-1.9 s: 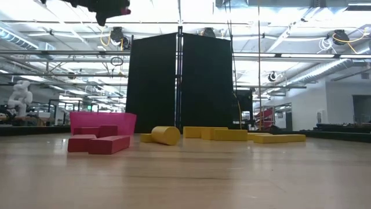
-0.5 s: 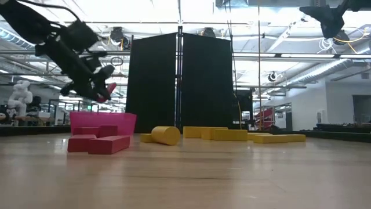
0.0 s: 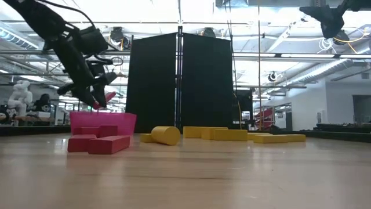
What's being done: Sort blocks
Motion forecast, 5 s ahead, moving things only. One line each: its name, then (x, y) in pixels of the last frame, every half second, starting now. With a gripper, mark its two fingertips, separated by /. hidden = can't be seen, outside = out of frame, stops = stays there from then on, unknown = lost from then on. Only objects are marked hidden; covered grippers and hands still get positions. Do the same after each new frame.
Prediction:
red rectangular block: (104, 100) (90, 129) stops
red rectangular block: (88, 134) (88, 134) (88, 134) (88, 134) (88, 134) (88, 134) (92, 129) (112, 105) (123, 90) (120, 89) (117, 96)
red arch block: (108, 133) (108, 133) (108, 133) (108, 133) (108, 133) (108, 133) (111, 133) (122, 133) (128, 133) stops
robot's left gripper: (98, 108)/(105, 107) (95, 112)/(104, 112) (118, 85)/(125, 83) (129, 47)/(130, 40) (110, 72)/(97, 70) (104, 113)/(84, 117) (96, 131)/(75, 134) (90, 136)/(84, 137) (140, 72)/(141, 73) (127, 67)/(129, 66) (121, 95)/(124, 95)

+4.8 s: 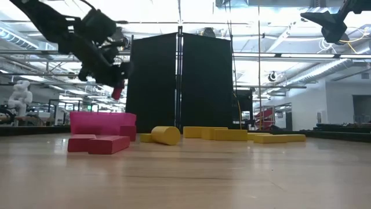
red rectangular block: (119, 89) (114, 107) (110, 125) (109, 129) stops
red arch block: (128, 133) (128, 133) (128, 133) (128, 133) (128, 133) (129, 133) (129, 133) (134, 132) (134, 120) (133, 91) (110, 92)
robot's left gripper: (121, 86)/(124, 86) (119, 107)/(122, 108) (118, 111)/(129, 110) (149, 70)/(153, 66) (140, 99)/(132, 100) (129, 124)/(127, 122) (129, 130)/(128, 130) (136, 132)/(136, 132) (135, 116)/(135, 116) (131, 81)/(131, 81) (103, 85)/(104, 86)

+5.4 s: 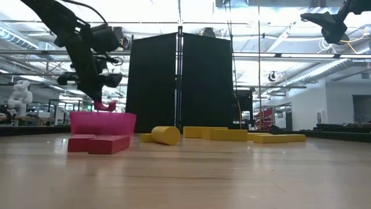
red arch block: (105, 106) (105, 113) (113, 113) (116, 123) stops
robot's left gripper: (100, 100)/(100, 100) (99, 107)/(101, 107) (109, 107)/(112, 107) (111, 108)/(116, 108) (129, 87)/(138, 82) (147, 38)/(145, 25) (132, 62)/(112, 58) (97, 114)/(60, 116) (102, 138)/(67, 144) (88, 146)/(60, 149) (88, 145)/(68, 147)

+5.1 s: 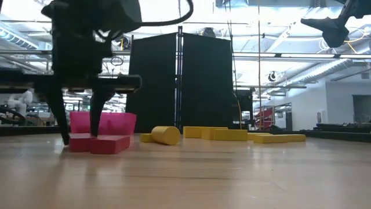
red rectangular block: (82, 143) (113, 92) (145, 41) (145, 40) (125, 72) (110, 98) (105, 113) (103, 118) (102, 121) (102, 124) (101, 124)
red rectangular block: (110, 145) (117, 145) (123, 145) stops
robot's left gripper: (90, 141)/(70, 143) (114, 103)/(98, 104) (162, 30)/(163, 28) (130, 43)/(135, 41) (112, 70)/(119, 71) (106, 103)/(113, 103) (101, 117)/(108, 117) (99, 117)/(113, 117) (135, 62)/(143, 57) (159, 32)/(152, 24) (164, 50)/(143, 47)

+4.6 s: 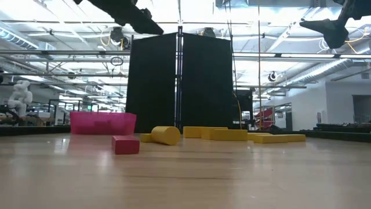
red rectangular block: (126, 145) (126, 145) (126, 145) (126, 145) (121, 145) (147, 121) (179, 52) (132, 70) (104, 92) (93, 112) (89, 120)
robot's left gripper: (161, 31)/(152, 24) (161, 55)/(136, 55) (141, 101)/(102, 108) (135, 132)/(95, 139) (127, 148)/(98, 153) (127, 142)/(112, 144) (175, 56)/(177, 57) (124, 58)/(129, 59) (96, 98)/(102, 99) (91, 107)/(98, 107) (89, 114)/(96, 115)

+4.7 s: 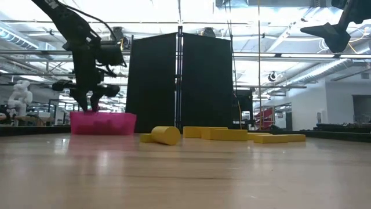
yellow rectangular block: (289, 138) (289, 138) (289, 138) (289, 138) (289, 138) (289, 138) (289, 138) (289, 138) (289, 138) (299, 139) (297, 85)
robot's left gripper: (88, 111)/(94, 111) (92, 114)/(104, 114) (110, 88)/(124, 85) (116, 39)/(126, 28) (115, 28)/(124, 14) (116, 22)/(124, 8) (110, 25)/(118, 11) (109, 28)/(117, 15) (109, 28)/(117, 15) (109, 28)/(117, 15) (107, 32)/(115, 19)
robot's right gripper: outside/(300, 30) outside/(300, 30) outside/(295, 16) outside/(290, 10) outside/(278, 0) (262, 5)/(276, 14) (295, 70)/(291, 73) (302, 115)/(283, 112) (297, 140)/(279, 136) (297, 147)/(291, 146) (275, 88)/(272, 89)

